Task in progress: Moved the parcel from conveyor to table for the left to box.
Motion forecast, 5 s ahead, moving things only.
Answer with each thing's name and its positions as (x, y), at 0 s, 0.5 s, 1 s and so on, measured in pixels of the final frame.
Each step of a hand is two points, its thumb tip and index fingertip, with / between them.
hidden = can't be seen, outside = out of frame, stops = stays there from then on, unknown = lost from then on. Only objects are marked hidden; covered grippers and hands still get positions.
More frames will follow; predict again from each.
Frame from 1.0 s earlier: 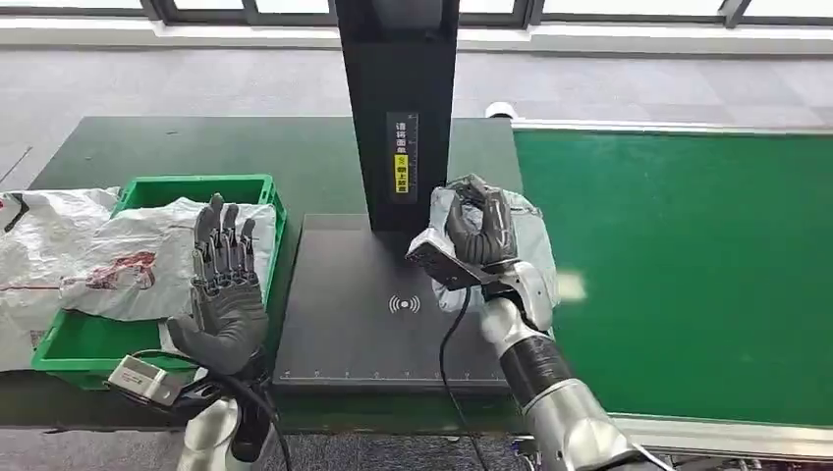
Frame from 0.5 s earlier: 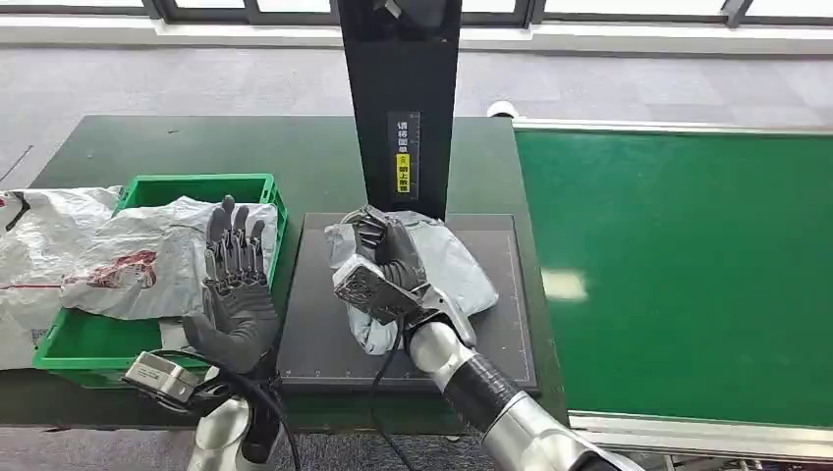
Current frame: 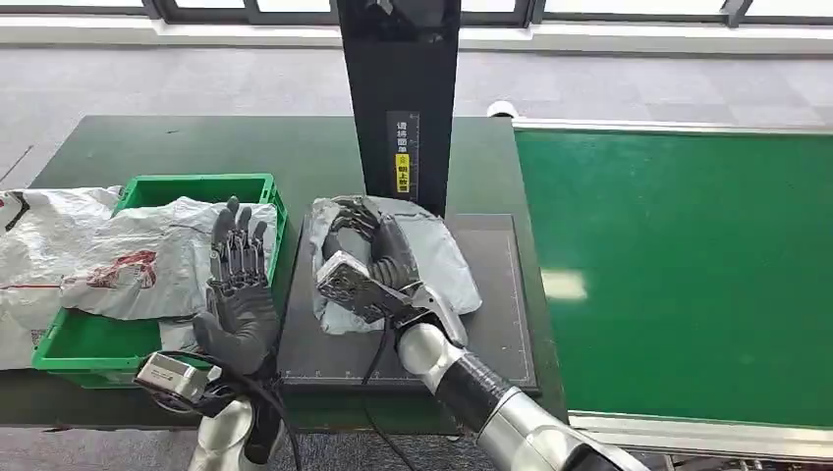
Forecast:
plain grey plastic parcel: (393, 264) (396, 273) (397, 276) (397, 276) (397, 276) (397, 276) (398, 275) (398, 275) (394, 282) (377, 294) (361, 293)
left robot hand: (199, 317)/(220, 216) (210, 322)/(226, 220) (237, 326)/(243, 227) (295, 326)/(280, 237) (337, 324)/(326, 243) (372, 325)/(388, 247) (396, 319)/(410, 251) (420, 314)/(432, 255) (422, 319)/(427, 295) (414, 319)/(418, 295) (397, 306)/(394, 285)
right robot hand: (331, 238)/(341, 211) (331, 266)/(368, 185) (345, 290)/(389, 196) (377, 335)/(442, 217) (412, 376)/(495, 233) (422, 392)/(500, 238) (421, 388)/(497, 233) (420, 384)/(493, 228) (406, 389)/(474, 230) (389, 398)/(449, 235) (392, 396)/(461, 234)

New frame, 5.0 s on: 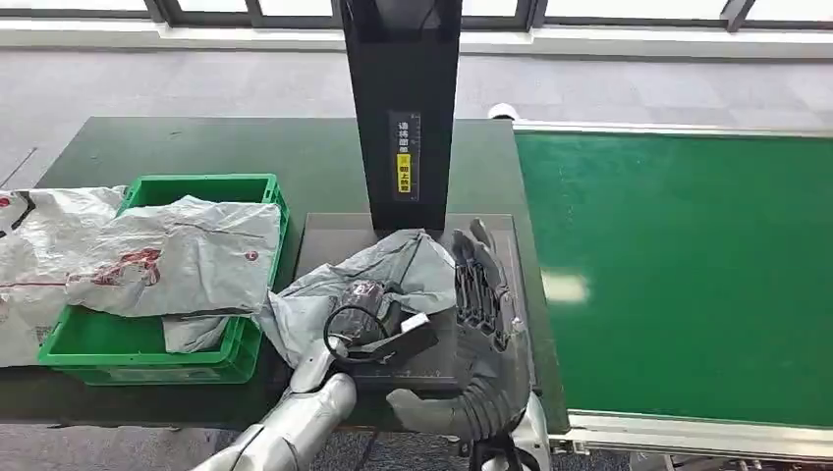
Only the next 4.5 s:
plain grey plastic parcel: (361, 293) (258, 159) (211, 152) (190, 163) (253, 234) (245, 245) (236, 248) (229, 252) (233, 257) (234, 258)
grey parcel with red print: (177, 258) (169, 259) (172, 265) (170, 270) (153, 272) (151, 274) stops
left robot hand: (397, 306)/(394, 285) (237, 193)/(190, 198) (198, 196)/(142, 205) (193, 207)/(139, 212) (297, 242)/(279, 214) (292, 250)/(267, 195) (256, 230)/(211, 182) (203, 224)/(144, 182) (88, 276)/(35, 235) (115, 310)/(128, 218)
right robot hand: (392, 396)/(461, 234) (409, 385)/(485, 230) (409, 384)/(488, 230) (409, 384)/(487, 230) (404, 387)/(473, 232) (406, 387)/(472, 232) (409, 387)/(479, 235) (413, 387)/(486, 237) (417, 384)/(494, 237) (431, 384)/(513, 241)

